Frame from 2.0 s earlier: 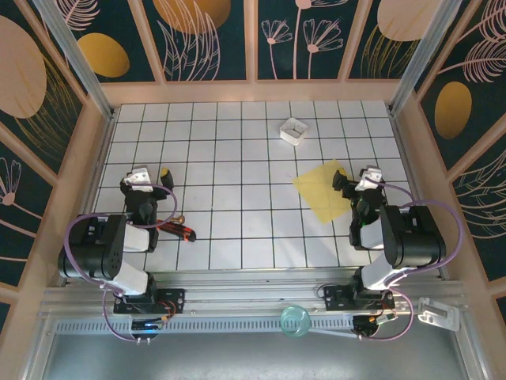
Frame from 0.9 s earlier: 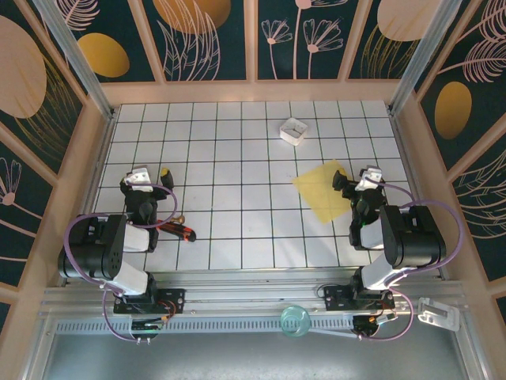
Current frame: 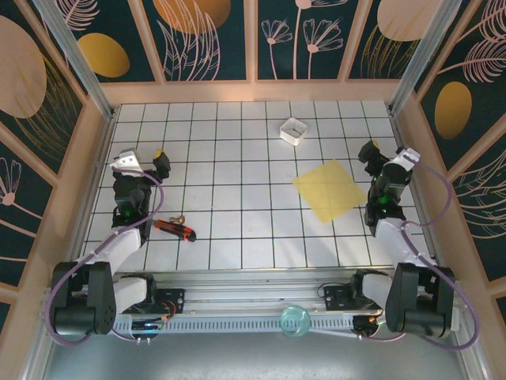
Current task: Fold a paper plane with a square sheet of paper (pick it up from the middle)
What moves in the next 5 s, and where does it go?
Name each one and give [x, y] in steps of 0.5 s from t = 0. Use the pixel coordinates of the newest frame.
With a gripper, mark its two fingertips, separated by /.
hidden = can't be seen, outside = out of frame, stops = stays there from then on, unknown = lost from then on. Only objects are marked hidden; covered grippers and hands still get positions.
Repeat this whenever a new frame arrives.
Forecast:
yellow square paper: [329, 191] [329, 191] [302, 193] [276, 194] [260, 196] [260, 196] [260, 196] [260, 196] [261, 196] [263, 194] [266, 193]
robot's left gripper: [129, 158]/[157, 151] [187, 160]/[211, 156] [191, 164]/[215, 161] [187, 173]/[212, 168] [205, 178]/[230, 175] [240, 183]/[266, 187] [245, 185]/[269, 192] [248, 189]/[272, 197] [250, 190]/[273, 198] [252, 189]/[273, 197] [264, 194]/[273, 196]
robot's right gripper: [374, 143]/[397, 159] [325, 170]/[341, 179] [308, 175]/[319, 181] [263, 179]/[273, 184] [266, 164]/[275, 172] [323, 166]/[341, 179] stops

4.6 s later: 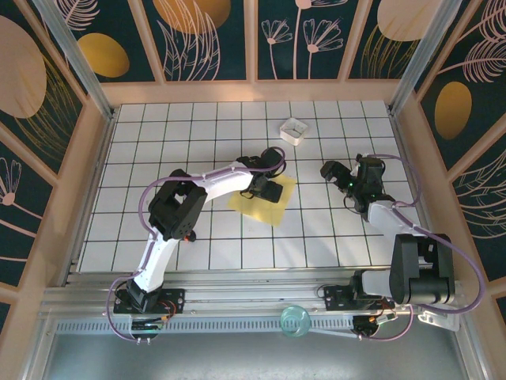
yellow square paper: [263, 194] [267, 193] [270, 192] [271, 195] [268, 204] [268, 205] [266, 204] [262, 202] stops
robot's left gripper: [252, 189]/[273, 196] [268, 196]/[275, 197] [268, 177]/[270, 176] [264, 198]/[267, 196] [262, 203]/[266, 201] [261, 205]/[267, 202] [259, 204]/[268, 201] [254, 203]/[260, 201] [251, 206]/[257, 206] [250, 205]/[258, 205] [249, 205]/[261, 204]
robot's right gripper: [326, 168]/[344, 181] [326, 168]/[344, 181] [319, 167]/[337, 177] [286, 183]/[297, 186] [278, 196]/[285, 199] [273, 200]/[278, 202] [272, 200]/[275, 202] [269, 193]/[275, 195] [280, 188]/[288, 191] [271, 194]/[276, 195] [265, 190]/[268, 191]

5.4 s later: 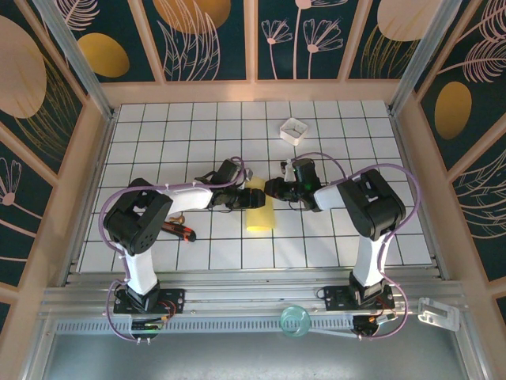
yellow square paper: [259, 203] [256, 202] [254, 202] [254, 205] [255, 207] [251, 211] [245, 217] [246, 216] stops
robot's left gripper: [246, 203]/[261, 202] [244, 202]/[254, 201] [245, 202]/[250, 201] [248, 207]/[253, 208] [247, 207]/[254, 208] [245, 208]/[251, 208] [235, 217]/[240, 218] [235, 217]/[243, 216] [234, 216]/[241, 214] [234, 216]/[239, 214] [246, 212]/[249, 212]
robot's right gripper: [264, 189]/[266, 190] [260, 186]/[263, 187] [276, 177]/[280, 179] [288, 188]/[293, 190] [285, 192]/[290, 193] [285, 192]/[290, 194] [279, 199]/[284, 200] [275, 200]/[281, 201] [274, 203]/[279, 204] [273, 203]/[278, 204] [286, 198]/[290, 199]

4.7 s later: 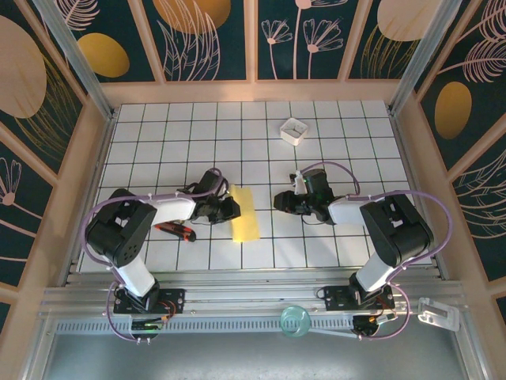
yellow square paper: [243, 214] [248, 212] [254, 210] [251, 206] [248, 202] stops
robot's left gripper: [236, 216]/[239, 214] [252, 215]/[255, 215] [251, 214]/[255, 213] [242, 203]/[246, 203] stops
robot's right gripper: [274, 203]/[278, 204] [287, 198]/[292, 199] [287, 200]/[292, 202] [287, 202]/[291, 203] [285, 201]/[289, 203] [284, 201]/[289, 203] [284, 201]/[289, 203] [285, 200]/[290, 201] [296, 189]/[308, 192] stops

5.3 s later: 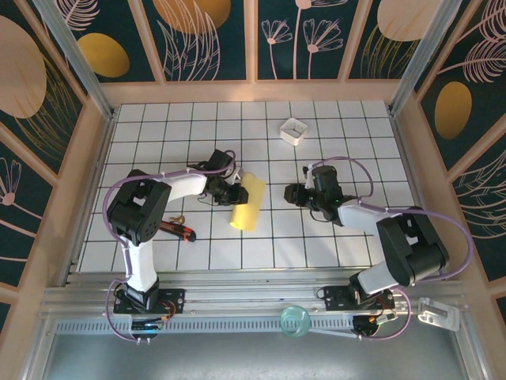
robot's left gripper: [240, 203]/[245, 202] [240, 203]/[245, 202] [240, 203]/[245, 202] [240, 203]/[245, 203] [240, 203]/[245, 203] [240, 203]/[245, 203] [240, 202]/[248, 202] [226, 193]/[237, 191] [240, 200]/[244, 200] [237, 201]/[243, 200] [243, 216]/[249, 215]
robot's right gripper: [286, 192]/[294, 194] [278, 189]/[278, 189] [274, 187]/[274, 187] [263, 196]/[263, 196] [255, 201]/[255, 201] stops

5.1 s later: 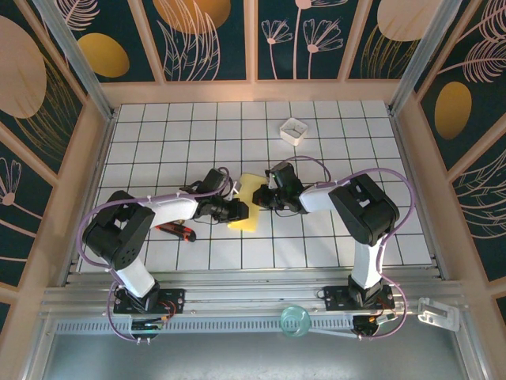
robot's left gripper: [243, 217]/[248, 216] [233, 216]/[238, 216] [236, 217]/[241, 216] [229, 219]/[234, 218] [243, 185]/[246, 184] [242, 182]/[245, 181] [238, 193]/[243, 191] [227, 200]/[232, 199] [233, 213]/[237, 212] [234, 217]/[238, 216] [225, 220]/[230, 219]

